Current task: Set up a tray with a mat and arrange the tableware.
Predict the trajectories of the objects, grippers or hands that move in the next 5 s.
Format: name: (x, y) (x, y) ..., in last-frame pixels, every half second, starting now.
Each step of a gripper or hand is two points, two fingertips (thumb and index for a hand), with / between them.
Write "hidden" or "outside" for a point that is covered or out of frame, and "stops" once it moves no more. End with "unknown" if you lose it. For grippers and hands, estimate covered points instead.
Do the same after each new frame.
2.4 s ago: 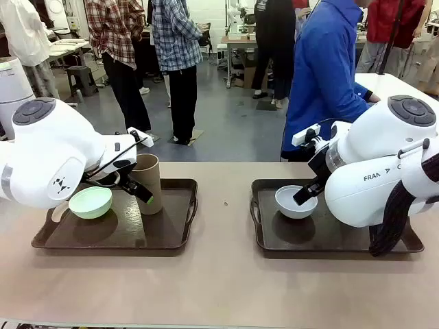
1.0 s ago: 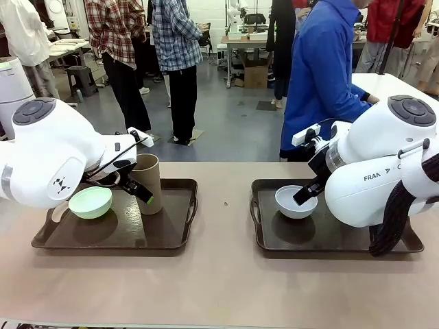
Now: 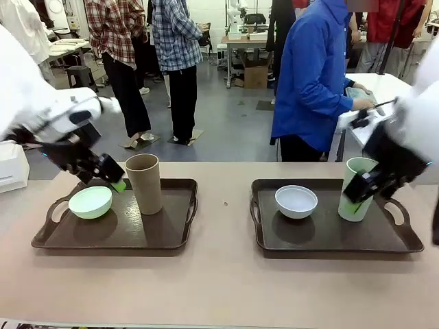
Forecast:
light blue cloth mat: (360, 98) (343, 106) (326, 114) (309, 121) (311, 131) (314, 139) (321, 140) (318, 142) (318, 141) (311, 138) (310, 133)
hand on the left: (373, 104)/(372, 109) (349, 107)/(346, 115) (324, 111)/(320, 120) (300, 114)/(294, 126) (296, 122)/(289, 133) (294, 130)/(286, 138) (299, 133)/(291, 141) (296, 134)/(288, 142) (295, 132)/(288, 141) (290, 127)/(283, 137) (286, 129)/(283, 138)
hand on the right: (364, 90)/(372, 94) (348, 96)/(355, 99) (331, 102)/(337, 104) (315, 108)/(320, 110) (322, 119)/(328, 121) (331, 128)/(337, 131) (339, 130)/(345, 133) (338, 134)/(345, 135) (337, 133)/(344, 135) (330, 132)/(338, 135) (332, 121)/(339, 124)
robot's left gripper: (121, 189)/(91, 181) (79, 168)/(61, 179) (49, 154)/(48, 181) (66, 115)/(69, 148) (73, 118)/(73, 152) (71, 117)/(72, 151) (55, 123)/(58, 160) outside stops
robot's right gripper: (383, 197)/(350, 209) outside outside outside outside outside outside outside stops

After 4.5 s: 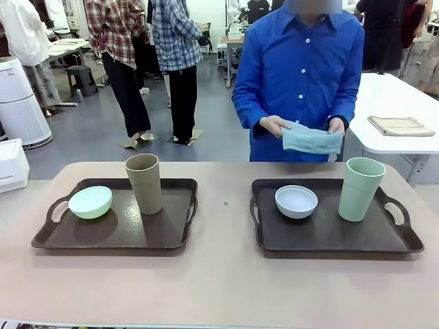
light blue cloth mat: (311, 138) (310, 133) (309, 128) (305, 130) (300, 133) (297, 136) (295, 138) (298, 138) (305, 136) (302, 135) (305, 122)
hand on the left: (290, 127)/(283, 137) (286, 129)/(283, 138) (281, 131)/(283, 139) (290, 117)/(288, 127) (301, 99)/(295, 111) (302, 100)/(297, 109) (302, 103)/(299, 110) (302, 102)/(299, 110) (290, 102)/(290, 112) (269, 99)/(268, 108) (263, 93)/(262, 101)
hand on the right: (330, 132)/(338, 135) (332, 121)/(339, 124) (333, 110)/(340, 113) (322, 108)/(327, 112) (308, 108)/(309, 114) (303, 104)/(306, 114) (303, 104)/(306, 115) (307, 107)/(307, 116) (318, 105)/(321, 112) (338, 105)/(342, 112) (353, 103)/(352, 111)
robot's left gripper: outside outside (9, 83)/(9, 124) (86, 79)/(64, 106) (152, 102)/(116, 113) (183, 124)/(148, 130) (176, 125)/(143, 135) (177, 124)/(144, 133) (213, 134)/(176, 143) (260, 140)/(221, 148) (274, 154)/(238, 159)
robot's right gripper: outside outside outside outside outside outside outside outside outside (429, 132)/(437, 137) (421, 165)/outside

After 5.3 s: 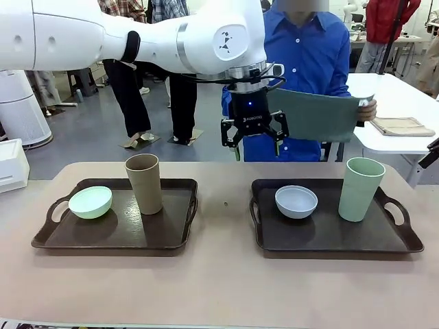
white bowl: (296, 202) (296, 202) (296, 202) (296, 202) (296, 202) (296, 202) (296, 202) (296, 202) (296, 202) (299, 196) (304, 184)
light green cup: (359, 189) (359, 189) (359, 189) (359, 189) (359, 189) (359, 190) (359, 191) (359, 191) (358, 191) (363, 183) (372, 172)
light blue cloth mat: (307, 115) (297, 112) (289, 111) (294, 120) (300, 123) (299, 123) (297, 123) (296, 124) (300, 125) (307, 122) (311, 119)
hand on the left: (259, 89)/(258, 96) (275, 65)/(275, 73) (291, 51)/(290, 58) (304, 70)/(301, 77) (304, 75)/(302, 81) (300, 77)/(298, 82) (298, 78)/(295, 84) (298, 82)/(295, 87) outside outside outside
hand on the right: (361, 102)/(358, 110) (335, 122)/(334, 129) (312, 128)/(313, 135) (302, 80)/(301, 86) (307, 80)/(308, 86) (304, 79)/(305, 85) (301, 79)/(301, 86) (303, 83)/(302, 91) (321, 83)/(317, 90) (343, 81)/(337, 89) (365, 77)/(357, 85)
robot's left gripper: (276, 154)/(240, 159) (276, 155)/(240, 159) (286, 154)/(250, 160) (283, 168)/(248, 173) (285, 182)/(252, 185) (292, 185)/(260, 187) (295, 198)/(264, 199) (281, 204)/(274, 204) (282, 203)/(274, 203) (279, 200)/(277, 200) (282, 186)/(281, 186)
robot's right gripper: (423, 167)/outside (422, 166)/outside (404, 171)/(427, 185) (381, 177)/(399, 192) (358, 179)/(375, 195) (355, 186)/(372, 201) (353, 189)/(370, 203) (354, 199)/(357, 201) (353, 195)/(361, 202) (351, 193)/(362, 203) (363, 173)/(379, 187)

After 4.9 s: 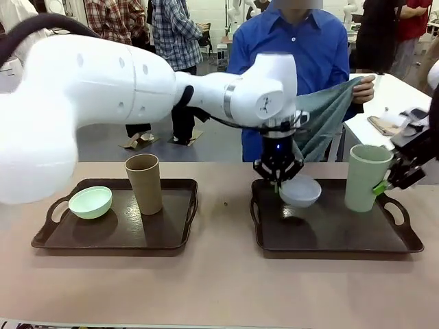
white bowl: (300, 191) (318, 156) (310, 149) (311, 149) (311, 149) (311, 149) (311, 149) (311, 149) (311, 149) (311, 149) (307, 152)
light green cup: (366, 178) (394, 152) (409, 132) (412, 126) (412, 126) (412, 126) (412, 126) (412, 126) (412, 126) (412, 126) (409, 129)
light blue cloth mat: (312, 120) (306, 117) (305, 118) (314, 155) (338, 186) (339, 208) (340, 229) (341, 233) (340, 228) stops
hand on the left: outside (245, 84)/(246, 91) (234, 82)/(234, 89) (247, 134)/(241, 139) (266, 170)/(263, 177) (272, 210)/(271, 217) (255, 188)/(254, 196) (261, 172)/(255, 178) (260, 166)/(253, 172) (253, 160)/(247, 167) (243, 162)/(238, 167)
hand on the right: (361, 80)/(353, 88) (377, 66)/(370, 76) (382, 66)/(375, 76) (394, 130)/(390, 138) (427, 168)/(430, 177) (430, 210)/(438, 223) (405, 196)/(414, 206) (369, 176)/(383, 186) (366, 170)/(375, 177) (347, 160)/(350, 164) (333, 159)/(335, 164)
robot's left gripper: (279, 193)/(278, 193) (293, 158)/(291, 158) (284, 150)/(283, 150) stops
robot's right gripper: (357, 180)/(372, 194) (383, 153)/(401, 171) (398, 130)/(419, 152) (400, 128)/(421, 149) stops

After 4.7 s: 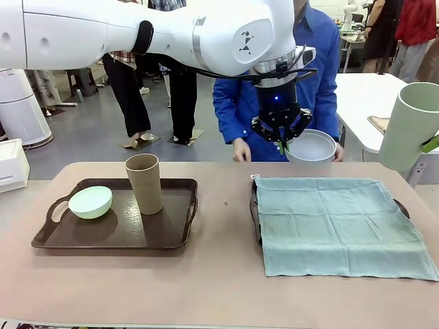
white bowl: (311, 149) (305, 154) (304, 173) (302, 192) (301, 204) (301, 207) stops
light green cup: (412, 126) (407, 132) (393, 158) (379, 185) (372, 195) stops
beige folded cloth mat: (401, 126) (401, 126) (401, 126) (401, 126) (401, 126) (401, 126) (401, 126) (401, 126) (401, 126) (399, 126) (391, 121)
hand on the left: (249, 160)/(242, 165) (239, 163)/(235, 168) (243, 163)/(238, 167) (247, 163)/(242, 167) outside outside (322, 155)/(322, 162) (372, 131)/(371, 139) (410, 125)/(409, 135) (415, 125)/(415, 132) (402, 121)/(402, 127)
hand on the right: (336, 158)/(337, 163) (331, 160)/(334, 165) (331, 161)/(334, 165) (330, 161)/(334, 165) (322, 156)/(325, 162) (313, 143)/(316, 150) (322, 125)/(324, 130) (347, 112)/(354, 110) (371, 109)/(378, 107) (384, 110)/(394, 112) (376, 105)/(389, 108)
robot's left gripper: (286, 152)/(284, 152) (281, 159)/(280, 159) (281, 189)/(280, 189) (282, 199)/(280, 199) (281, 203)/(280, 203) (292, 207)/(269, 206) (288, 204)/(268, 204) (277, 192)/(250, 194) (246, 171)/(215, 174) (199, 155)/(165, 154) (185, 119)/(147, 116)
robot's right gripper: (400, 127)/(421, 148) (394, 135)/(414, 155) (371, 172)/(386, 189) (365, 191)/(380, 209) (363, 195)/(377, 212) (365, 192)/(379, 211) (384, 188)/(396, 204) (431, 186)/(429, 196) outside/(418, 165) outside/(423, 135) outside/(419, 106)

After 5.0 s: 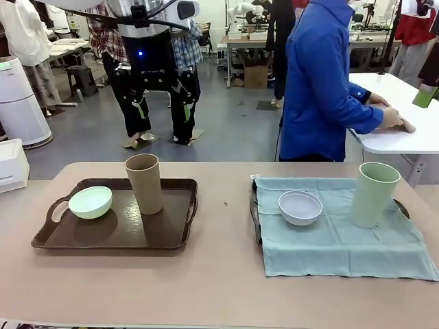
beige folded cloth mat: (391, 121) (365, 114) (341, 115) (307, 119) (252, 120) (225, 120) (210, 120) (199, 122) (187, 125) (176, 127) (165, 130)
hand on the left: (402, 121)/(402, 127) (373, 112)/(372, 118) (340, 109)/(337, 115) (294, 108)/(292, 116) (235, 105)/(233, 114) (214, 102)/(211, 110) (202, 101)/(198, 108) (189, 104)/(183, 110) (173, 108)/(168, 115) (156, 111)/(152, 119) (142, 115)/(139, 123)
hand on the right: (376, 105)/(389, 108) (356, 98)/(367, 100) (339, 100)/(347, 102) (311, 106)/(317, 110) (264, 110)/(270, 117) (238, 112)/(242, 121) (221, 115)/(225, 125) (212, 119)/(217, 128) (201, 119)/(207, 129) (191, 120)/(197, 130) (181, 123)/(188, 133)
robot's left gripper: (185, 119)/(147, 116) (185, 127)/(148, 123) (185, 126)/(147, 123) (185, 126)/(147, 123) (185, 126)/(147, 123) (185, 126)/(147, 123) (166, 123)/(131, 123) (88, 146)/(55, 155) (44, 134)/(22, 162) (39, 118)/(37, 158) (55, 121)/(50, 160)
robot's right gripper: outside/(419, 106) outside/(420, 109) outside/(420, 109) outside/(420, 109) outside/(420, 109) outside/(420, 109) outside outside outside outside outside

